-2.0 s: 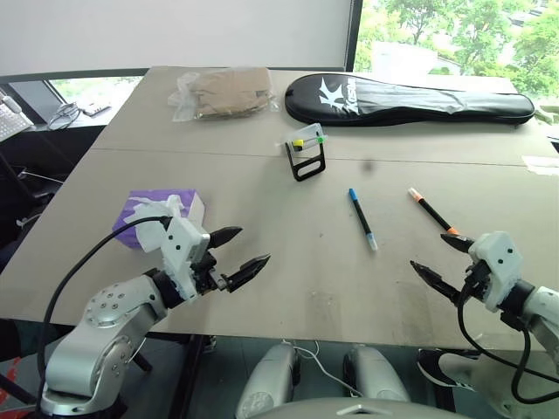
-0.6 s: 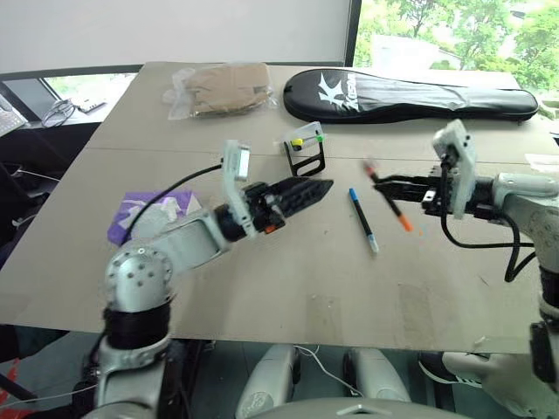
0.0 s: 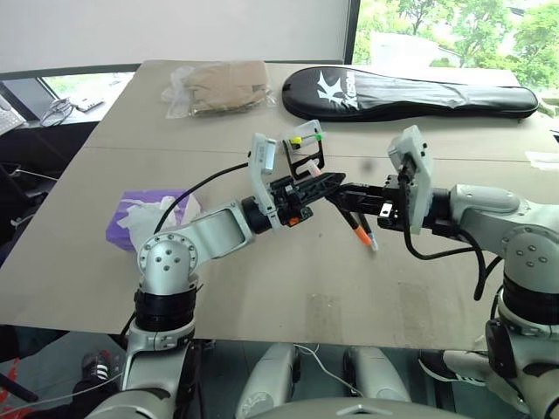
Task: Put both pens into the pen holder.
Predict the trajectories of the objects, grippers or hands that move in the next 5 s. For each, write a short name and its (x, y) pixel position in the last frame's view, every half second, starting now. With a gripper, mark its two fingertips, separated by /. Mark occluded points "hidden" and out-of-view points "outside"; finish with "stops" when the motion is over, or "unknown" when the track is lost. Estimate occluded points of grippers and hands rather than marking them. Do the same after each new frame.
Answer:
black pen with orange cap: (339, 203) hidden hidden hidden hidden (304, 139) (305, 139) (308, 139) (310, 140) hidden hidden
left gripper: (339, 174)/(346, 175) (328, 149)/(333, 153) (320, 121)/(324, 127) (314, 119)/(332, 136) (312, 140)/(335, 169) (291, 208)/(309, 236) (299, 208)/(322, 229) (313, 210)/(340, 221) (327, 212)/(358, 214) (332, 213)/(363, 213) (334, 213)/(363, 214)
right gripper: (330, 188)/(325, 196) (356, 185)/(341, 207) (388, 185)/(367, 219) (390, 183)/(367, 217) (378, 203)/(352, 230) (372, 219)/(349, 239) (378, 221)/(357, 242) (394, 224)/(373, 249) (410, 228)/(390, 255) (411, 230)/(388, 258) (410, 234)/(386, 259)

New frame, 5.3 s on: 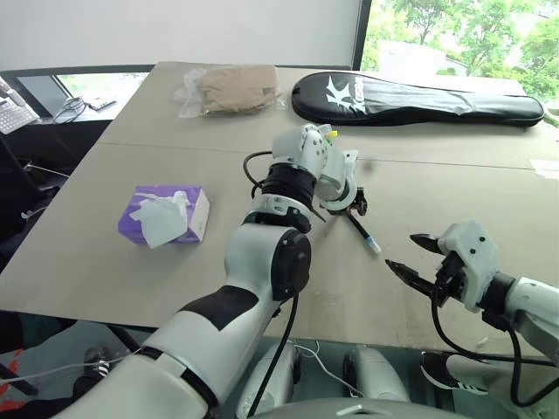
black pen with orange cap: hidden hidden hidden (313, 143) hidden hidden hidden (300, 144) hidden hidden hidden
black pen with blue cap: (359, 226) (348, 197) (335, 161) (338, 100) (330, 134) (326, 139) (328, 161) (332, 192) (332, 196) stops
left gripper: (335, 214)/(363, 214) (335, 178)/(354, 178) (333, 138)/(344, 140) (348, 70)/(355, 79) (353, 123)/(356, 133) (330, 114)/(345, 139) (315, 117)/(337, 154) (316, 151)/(344, 178) (321, 188)/(354, 192) (323, 191)/(352, 193) (329, 195)/(339, 196)
right gripper: (410, 236)/(385, 260) (407, 230)/(382, 253) (405, 219)/(378, 242) (404, 192)/(376, 216) (404, 174)/(375, 197) (407, 178)/(377, 203) (406, 185)/(376, 211) (403, 194)/(374, 220) (407, 200)/(377, 225) (408, 201)/(378, 226) (408, 205)/(379, 231)

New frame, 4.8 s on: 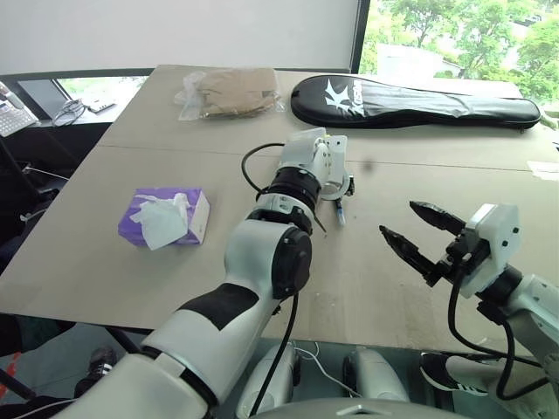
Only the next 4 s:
black pen with blue cap: (337, 196) (320, 204) (299, 213) (287, 218) (300, 196) (340, 108) (310, 139) (311, 133) (300, 137)
left gripper: (325, 193)/(351, 195) (320, 198)/(333, 202) (306, 203)/(323, 213) (301, 203)/(318, 214) (320, 175)/(328, 182) (358, 74)/(365, 85) (339, 127)/(341, 136) (339, 121)/(343, 130) (327, 127)/(329, 135)
right gripper: (410, 202)/(379, 226) (403, 216)/(378, 245) (395, 233)/(376, 269) (390, 243)/(373, 282) (392, 238)/(373, 275) (391, 210)/(370, 247) (404, 170)/(376, 205) (407, 178)/(377, 212) (410, 181)/(380, 214)

